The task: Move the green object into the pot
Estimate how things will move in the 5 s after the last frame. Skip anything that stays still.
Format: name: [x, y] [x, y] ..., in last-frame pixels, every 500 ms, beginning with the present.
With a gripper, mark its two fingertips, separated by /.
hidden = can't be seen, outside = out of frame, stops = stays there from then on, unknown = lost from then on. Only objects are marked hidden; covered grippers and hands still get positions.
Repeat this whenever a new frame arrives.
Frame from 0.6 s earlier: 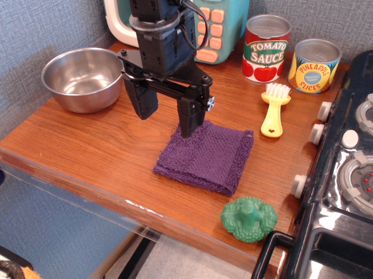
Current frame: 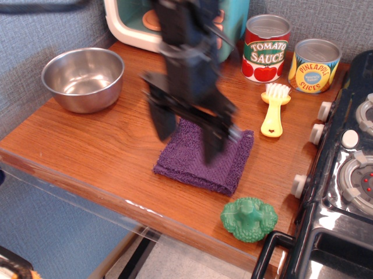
green toy broccoli: [249, 219] [248, 218] [248, 217] [253, 211] [271, 192] [268, 188] [268, 188] [262, 183] [250, 153] [215, 93] [128, 70]
black robot gripper: [165, 138]/[210, 162] [184, 165]/[221, 188] [203, 192]/[231, 213] [220, 216]/[238, 233] [230, 205]/[241, 213] [240, 171]/[263, 185] [237, 167]/[278, 194] [244, 169]/[273, 186] [238, 144]/[259, 152] [200, 86]/[220, 91] [115, 65]/[136, 68]

